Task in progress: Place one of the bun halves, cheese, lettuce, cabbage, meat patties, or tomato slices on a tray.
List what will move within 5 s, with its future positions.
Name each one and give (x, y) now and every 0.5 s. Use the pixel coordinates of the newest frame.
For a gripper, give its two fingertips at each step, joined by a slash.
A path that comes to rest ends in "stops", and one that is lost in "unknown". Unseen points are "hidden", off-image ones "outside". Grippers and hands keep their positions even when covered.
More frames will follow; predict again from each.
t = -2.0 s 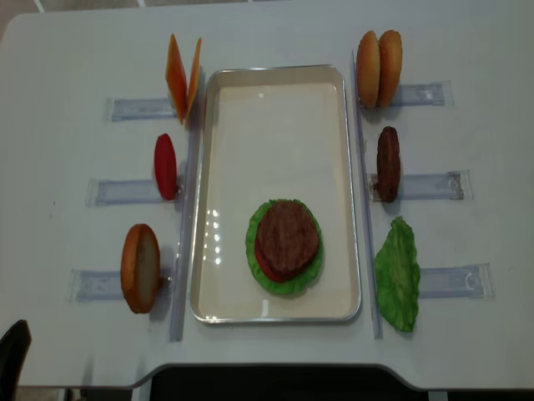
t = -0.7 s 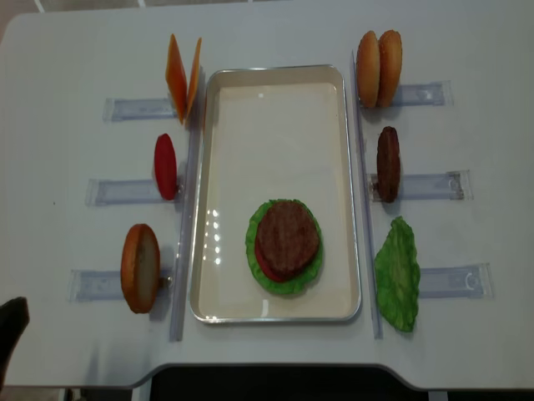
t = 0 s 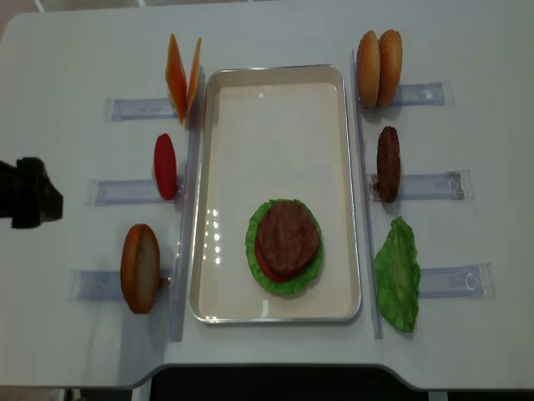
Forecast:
orange cheese slice: (194, 79) (194, 79) (194, 79) (194, 79) (194, 79) (194, 79) (194, 79) (194, 79) (193, 78) (193, 71) (192, 64)
robot's left gripper: outside/(53, 193) (9, 106)/(71, 101) (48, 49)/(102, 41) (90, 28)/(139, 18) (131, 35)/(180, 24) (194, 36)/(247, 29) (189, 37)/(242, 32) (191, 60)/(242, 58) (192, 68)/(236, 69) (209, 71)/(211, 72) (202, 44)/(205, 44)

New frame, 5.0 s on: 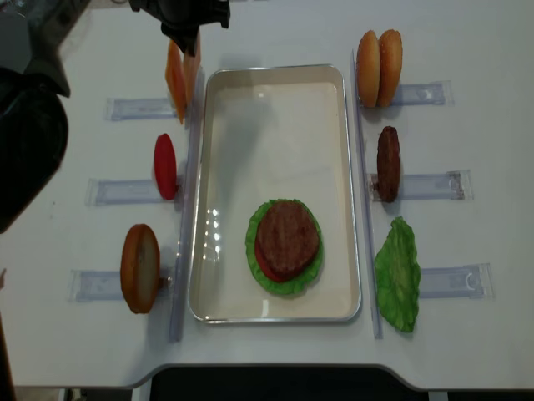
orange cheese slice: (192, 64) (216, 24) (240, 72) (259, 137) (272, 175) (283, 207) (291, 231) (285, 233) (283, 232) (285, 235) (288, 241)
robot's left gripper: (202, 44)/(205, 44) outside (259, 49)/(262, 48) (270, 116)/(272, 115) (277, 171)/(279, 171) (298, 202)/(300, 201) (302, 214)/(304, 213) (295, 217)/(297, 216) (292, 216)/(294, 216) (296, 224)/(298, 224) (297, 227)/(298, 227)

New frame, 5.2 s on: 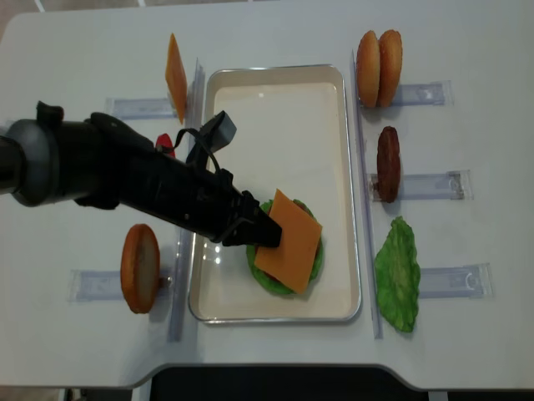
orange cheese slice: (289, 242) (288, 241) (286, 239) (281, 232) (278, 232) stops
robot's left gripper: (297, 227)/(298, 227) (297, 226)/(299, 226) (293, 222)/(295, 222) (285, 214)/(286, 213) (277, 214)/(288, 211) (260, 222)/(296, 214) (246, 151)/(285, 145) (183, 63)/(229, 62) (41, 52)/(96, 50) outside/(51, 70) outside/(63, 191)

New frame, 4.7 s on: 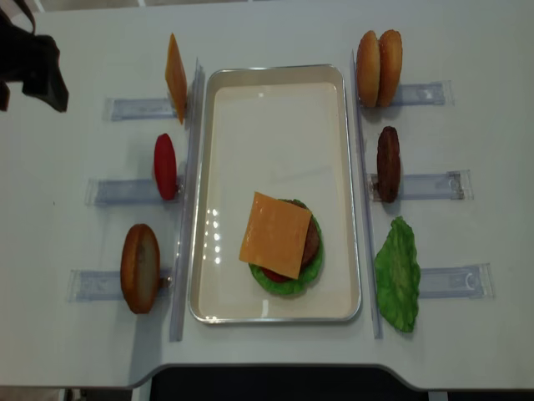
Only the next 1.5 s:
robot's left gripper: outside/(56, 92) outside/(63, 252) outside/(63, 285) outside/(38, 276)

